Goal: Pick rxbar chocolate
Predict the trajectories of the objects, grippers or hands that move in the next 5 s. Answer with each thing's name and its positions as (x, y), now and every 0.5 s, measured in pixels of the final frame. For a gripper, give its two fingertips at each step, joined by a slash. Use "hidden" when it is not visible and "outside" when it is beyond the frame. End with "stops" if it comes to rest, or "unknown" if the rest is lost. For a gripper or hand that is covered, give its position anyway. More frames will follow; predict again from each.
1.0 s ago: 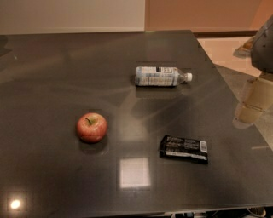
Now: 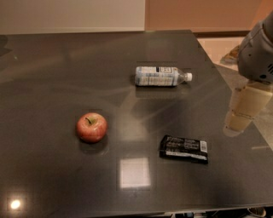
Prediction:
black RXBAR chocolate bar: (184, 149) (184, 149) (184, 149) (184, 149) (184, 149) (185, 149) (187, 148) (188, 148) (192, 138) (193, 122) (191, 108)
robot gripper: (230, 133)/(222, 62) (216, 150)/(204, 80) (206, 167)/(192, 96) (202, 179)/(188, 109) (198, 180)/(186, 119) (195, 175)/(186, 126) (195, 167)/(187, 131) (195, 159)/(189, 135) (197, 147)/(192, 127) (199, 131)/(193, 111) (198, 118)/(192, 96)

